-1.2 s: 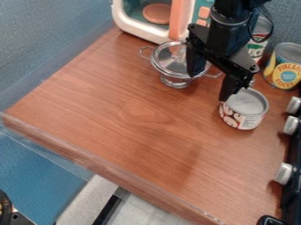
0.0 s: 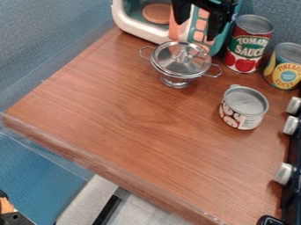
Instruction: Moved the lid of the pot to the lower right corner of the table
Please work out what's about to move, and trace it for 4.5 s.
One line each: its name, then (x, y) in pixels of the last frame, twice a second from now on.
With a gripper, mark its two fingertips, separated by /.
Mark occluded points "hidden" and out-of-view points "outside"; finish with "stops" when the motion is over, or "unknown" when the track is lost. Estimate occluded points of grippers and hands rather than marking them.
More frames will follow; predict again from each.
silver pot lid: (181, 59) (181, 59) (181, 59) (182, 59) (182, 60) (186, 71) (192, 89) (201, 118) (201, 154) (201, 169)
black robot gripper: (179, 24)/(209, 40) (175, 35)/(202, 52) (170, 47)/(195, 64) (176, 52)/(190, 63) (179, 57)/(184, 62) (182, 70)/(187, 75) (187, 90)/(193, 96) (195, 120)/(202, 128) (196, 155)/(203, 161) (195, 166)/(202, 172)

